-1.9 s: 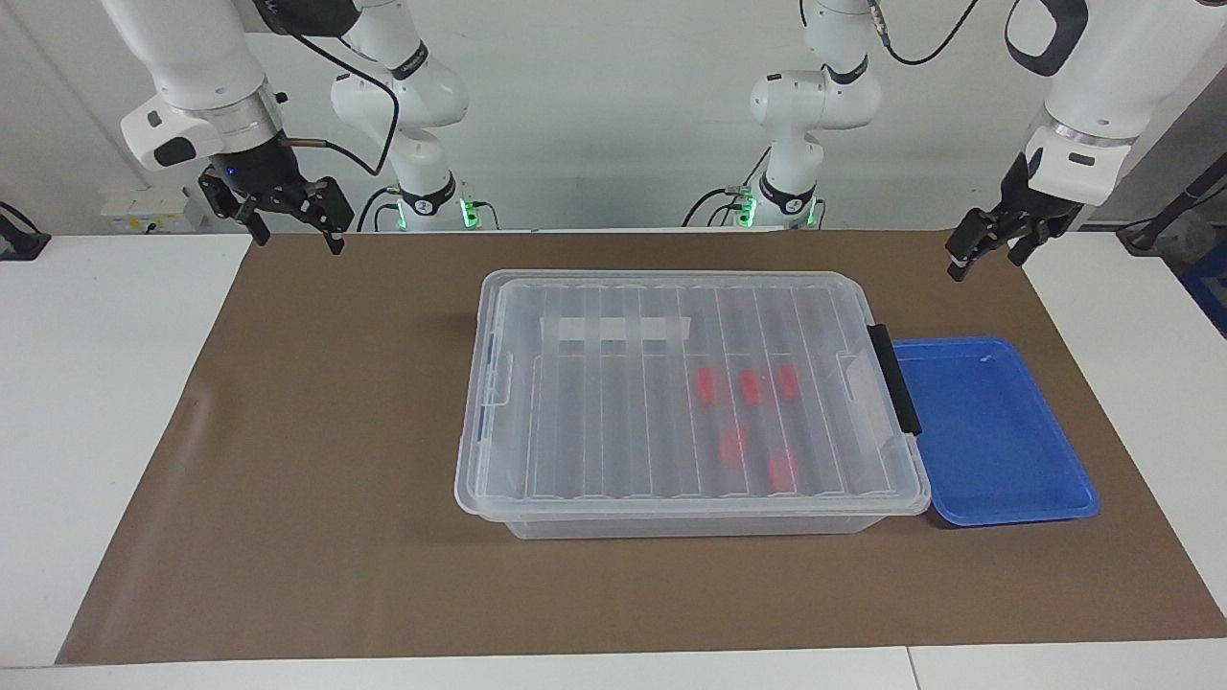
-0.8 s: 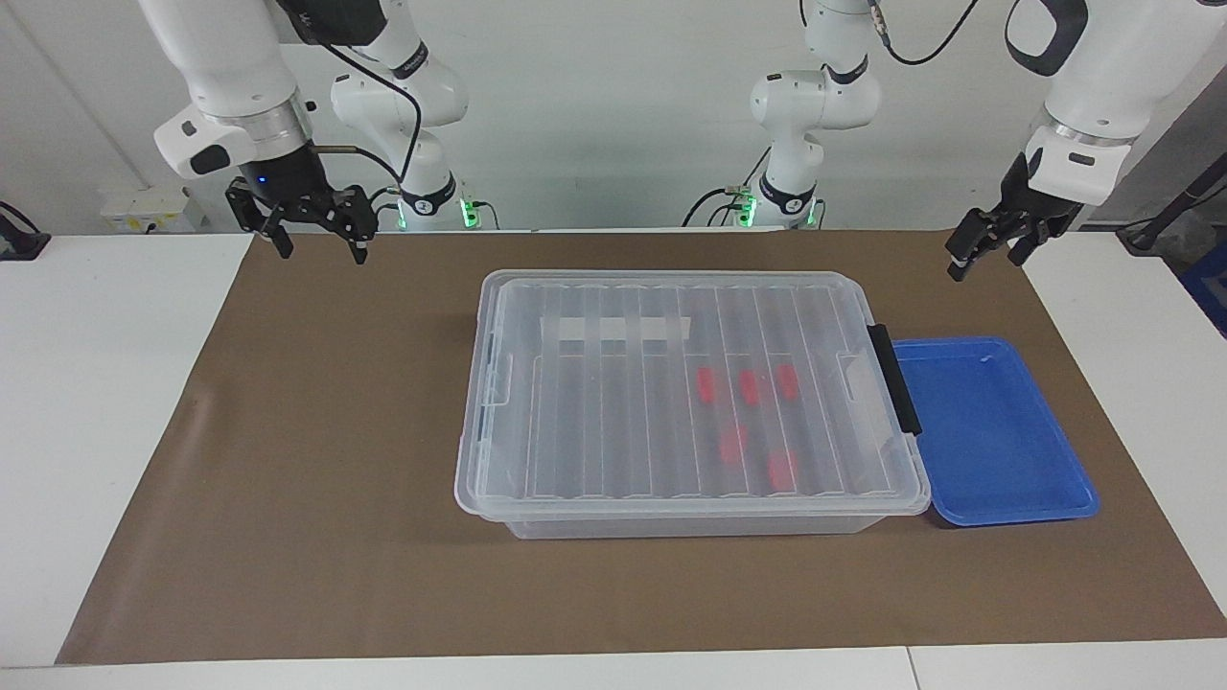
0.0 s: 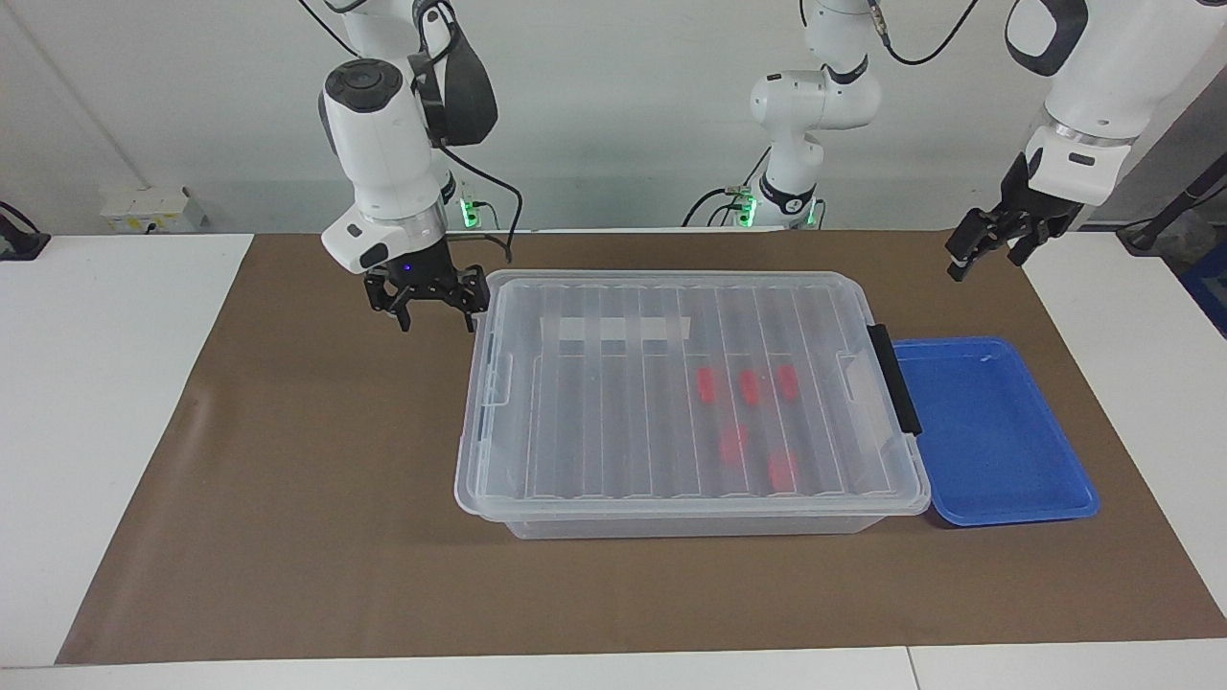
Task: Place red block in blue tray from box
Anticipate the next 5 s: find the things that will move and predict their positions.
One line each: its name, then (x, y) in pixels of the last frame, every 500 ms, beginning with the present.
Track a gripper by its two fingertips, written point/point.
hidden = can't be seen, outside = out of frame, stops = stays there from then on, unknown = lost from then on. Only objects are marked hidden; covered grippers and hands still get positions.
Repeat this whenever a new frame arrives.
clear plastic lid: (683, 385) (683, 385) (681, 385) (649, 385) (605, 385) (572, 383) (545, 383) (522, 383) stops
robot's left gripper: (961, 275)/(1017, 260) (961, 275)/(1017, 260) (961, 275)/(1017, 260) (961, 275)/(1017, 260) (961, 275)/(1017, 260) (939, 287)/(994, 272) (896, 289)/(950, 274) (854, 305)/(910, 292) (798, 396)/(854, 384) (794, 438)/(849, 428) (777, 464)/(830, 455)
robot's right gripper: (408, 326)/(469, 327) (435, 351)/(493, 351) (427, 357)/(485, 355) (394, 366)/(452, 360) (356, 370)/(415, 359) (330, 370)/(388, 355) (307, 368)/(366, 349) (283, 369)/(342, 347) (275, 369)/(334, 347) (273, 355)/(334, 335) (288, 307)/(352, 300)

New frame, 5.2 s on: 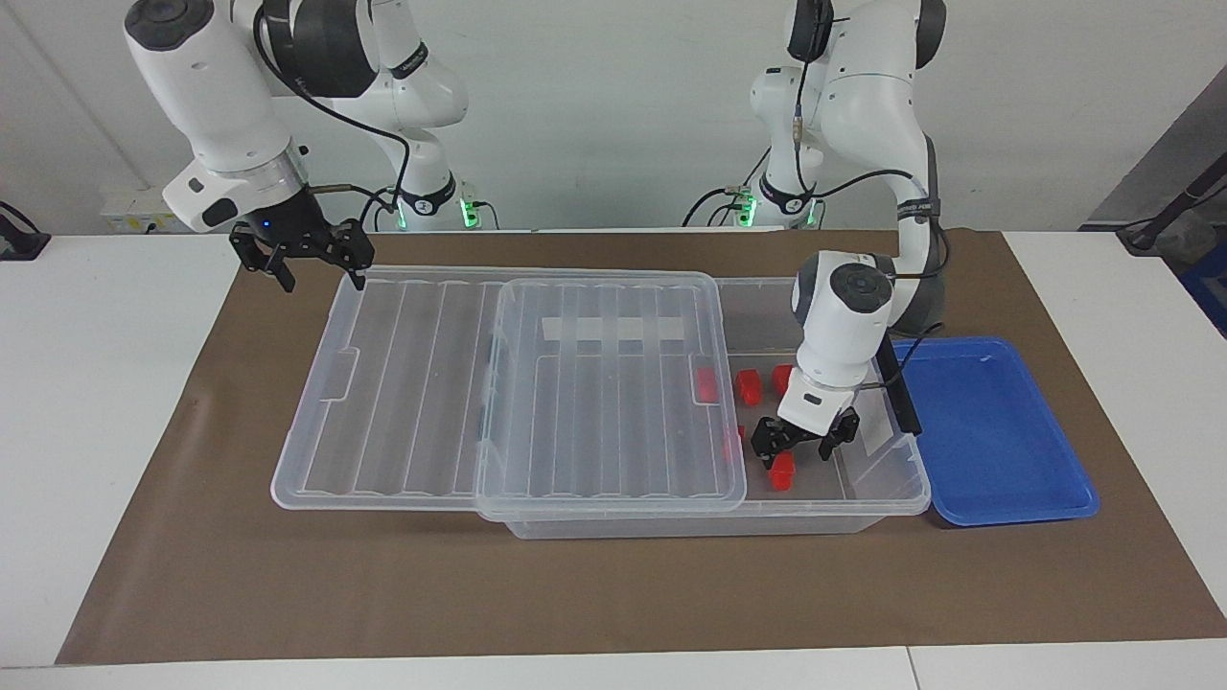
red block: (780, 470) (780, 470) (781, 470) (788, 471) (796, 465) (811, 444) (846, 392) (916, 361) (1026, 355) (1055, 375) (1026, 400)
robot's left gripper: (770, 466)/(822, 458) (761, 464)/(812, 457) (761, 465)/(805, 459) (774, 466)/(793, 464) (777, 462)/(796, 459) (795, 439)/(814, 435) (823, 376)/(843, 371) (891, 353)/(912, 347) (1018, 337)/(1040, 334) (1031, 372)/(1053, 368) (1010, 394)/(1029, 391)
robot's right gripper: (293, 286)/(359, 285) (274, 245)/(344, 247) (272, 247)/(341, 251) (272, 247)/(342, 251) (273, 247)/(342, 251) (272, 247)/(341, 252) (272, 256)/(338, 260) (282, 298)/(292, 299) (269, 358)/(270, 358) (280, 393)/(281, 393) (308, 393)/(309, 393)

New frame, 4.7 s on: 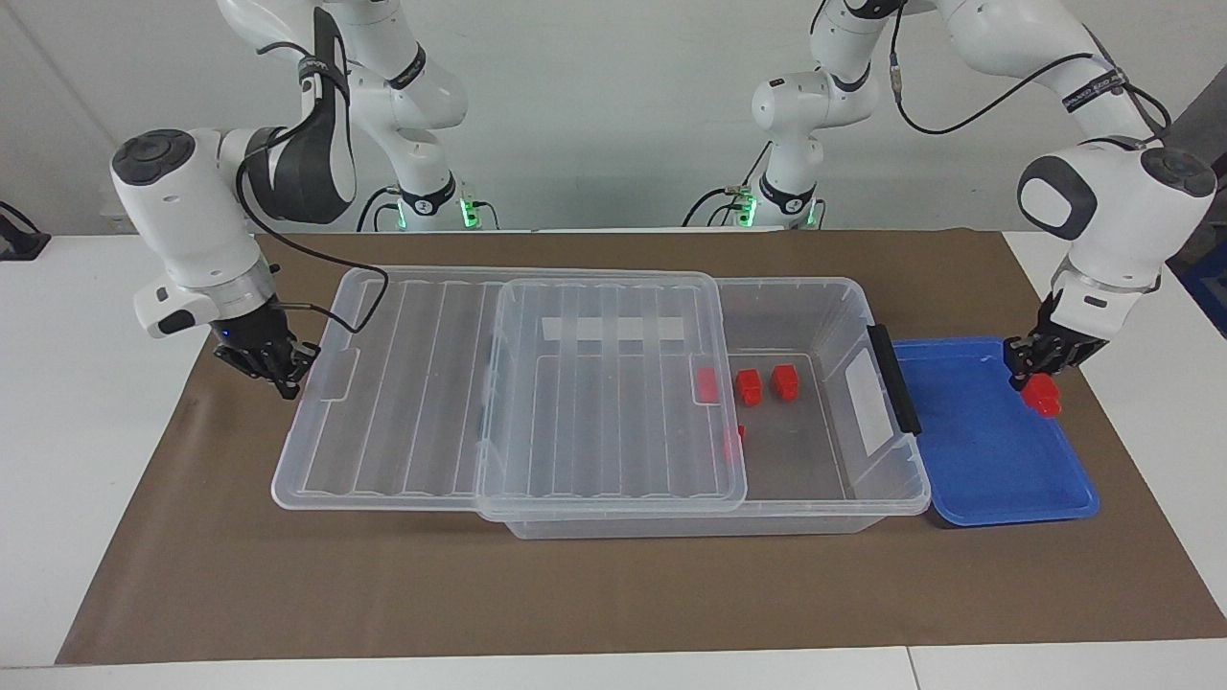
clear plastic lid: (514, 383) (538, 383) (596, 383) (638, 383) (660, 383) (672, 384) stops
red block: (1039, 395) (1014, 405) (1005, 424) (990, 438) (971, 441) stops
robot's left gripper: (1022, 385)/(1042, 382) (997, 399)/(1016, 396) (989, 418)/(1008, 415) (974, 433)/(993, 431) (956, 436)/(974, 433) (949, 437)/(968, 435) (947, 437)/(971, 435) (949, 438)/(977, 435) (969, 410)/(999, 408) (1005, 339)/(1041, 336) (992, 281)/(1054, 278)
robot's right gripper: (290, 393)/(291, 393) (322, 392)/(323, 392) (383, 387)/(384, 387) (424, 378)/(425, 378) (446, 373)/(446, 373) (457, 369)/(457, 369) (464, 366)/(465, 366) (447, 354)/(447, 354) (382, 320)/(382, 320) (288, 279)/(341, 281) (268, 241)/(339, 244)

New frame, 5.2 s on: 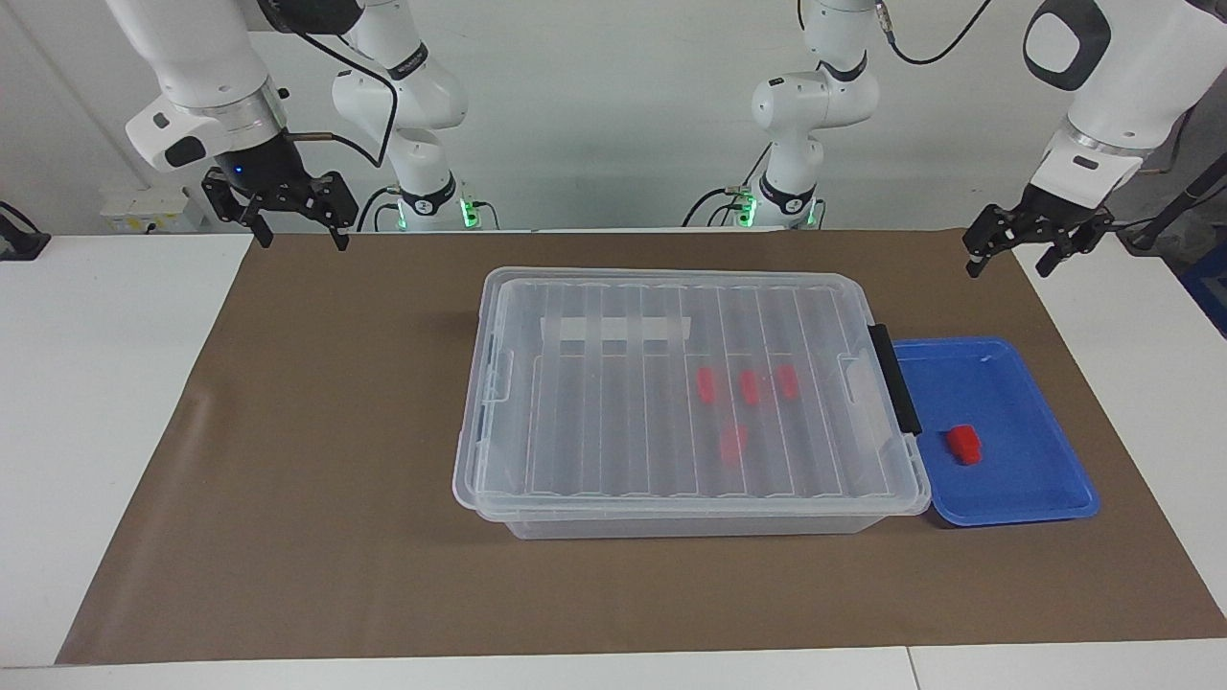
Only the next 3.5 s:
robot's left gripper: (978, 272)/(1042, 271) (912, 255)/(979, 256) (908, 256)/(974, 258) (909, 260)/(975, 262) (911, 278)/(974, 278) (909, 287)/(972, 287) (909, 298)/(972, 298) (910, 300)/(974, 301)

